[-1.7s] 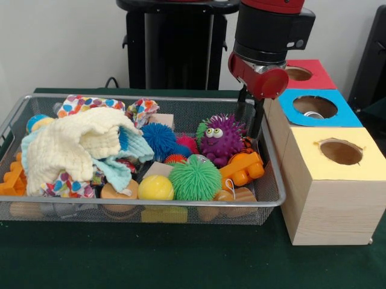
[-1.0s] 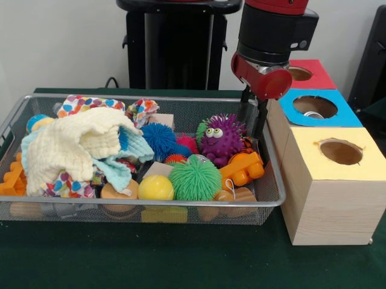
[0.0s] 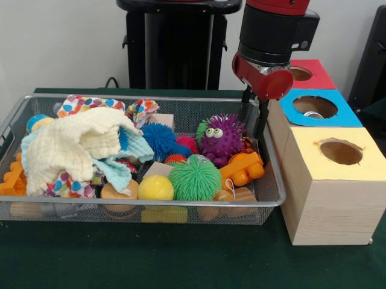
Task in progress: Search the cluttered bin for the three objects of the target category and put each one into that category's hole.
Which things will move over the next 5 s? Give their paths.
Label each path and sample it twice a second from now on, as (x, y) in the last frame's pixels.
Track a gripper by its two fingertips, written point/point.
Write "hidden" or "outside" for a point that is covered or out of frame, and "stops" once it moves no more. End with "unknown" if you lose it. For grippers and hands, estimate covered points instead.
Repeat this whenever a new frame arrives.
gripper: (251, 132)/(239, 120) (254, 131)/(242, 119) (255, 130)/(243, 118) (255, 130)/(243, 118) (262, 112)/(249, 101) (245, 73)/(233, 64) (240, 66)/(229, 56) (233, 72)/(223, 62) (230, 75)/(220, 64) (229, 82)/(220, 72) (229, 92)/(215, 83)

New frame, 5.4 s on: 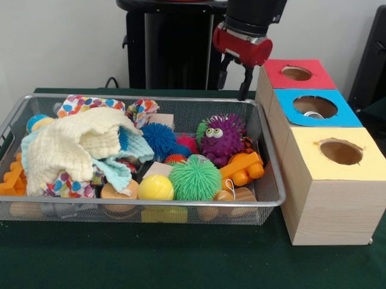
gripper: (235, 97)/(219, 88) (246, 106)/(226, 99) (272, 113)/(249, 110) (302, 116)/(277, 117) (321, 107)/(295, 110) (287, 95)/(262, 98) (280, 93)/(256, 96) (294, 91)/(270, 95) (290, 91)/(267, 95) (274, 88)/(250, 89) (253, 86)/(231, 86)

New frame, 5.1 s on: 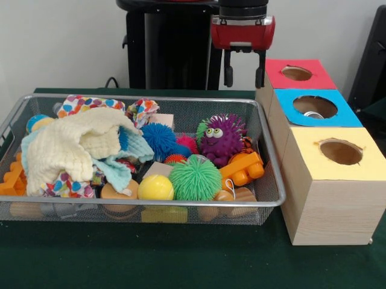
gripper: (252, 86)/(230, 86) (249, 92)/(227, 90) (238, 97)/(216, 94) (229, 101)/(208, 98) (227, 104)/(207, 100) (230, 100)/(209, 96) (231, 92)/(208, 89) (231, 88)/(208, 84) (232, 89)/(209, 85) (226, 114)/(204, 110) (224, 143)/(203, 141)

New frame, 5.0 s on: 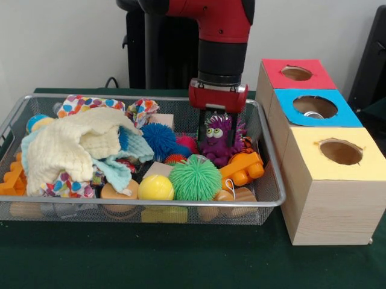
orange plastic building block: (241, 170) (241, 170) (241, 170) (242, 172) (242, 173) (242, 173) (242, 173) (242, 173) (242, 173) (242, 173) (243, 179)
gripper: (224, 143)/(203, 141) (217, 158)/(196, 155) (213, 165)/(192, 162) (223, 161)/(202, 158) (224, 150)/(202, 148) (222, 149)/(200, 147) (235, 146)/(213, 143) (238, 140)/(217, 137) (237, 134)/(216, 131) (230, 135)/(209, 133) (232, 153)/(211, 151)

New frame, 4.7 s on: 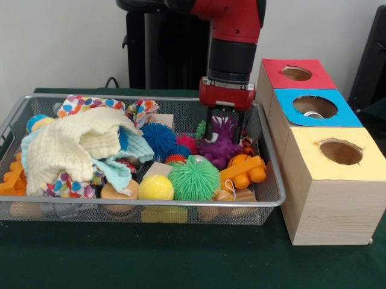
purple spiky rubber toy: (221, 144) (221, 148) (220, 148) (222, 146) (214, 127) (205, 102) (216, 95) (236, 93) (247, 80) (264, 64) (264, 62)
orange plastic building block: (242, 173) (244, 182) (244, 186) stops
gripper: (229, 141)/(209, 139) (231, 155)/(211, 153) (215, 155)/(214, 155) (213, 156)/(213, 156) (209, 135)/(209, 135) (194, 101)/(194, 101) (207, 97)/(207, 97) (226, 95)/(226, 95) (238, 82)/(238, 82) (257, 65)/(257, 65) (258, 63)/(258, 63)

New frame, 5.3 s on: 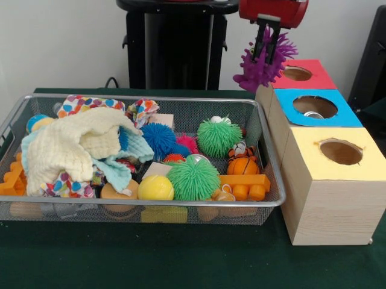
purple spiky rubber toy: (264, 61) (273, 64) (284, 74) (292, 81) (301, 84) (316, 80) (333, 69) (343, 59) (338, 65) (322, 80) (320, 92)
gripper: (258, 62)/(258, 62) (267, 66)/(267, 66) (279, 76)/(279, 76) (293, 85)/(293, 85) (302, 89)/(302, 89) (312, 88)/(312, 88) (328, 65)/(328, 65) (336, 57)/(336, 57) (330, 64)/(330, 64) (313, 80)/(313, 80) (311, 93)/(311, 93)

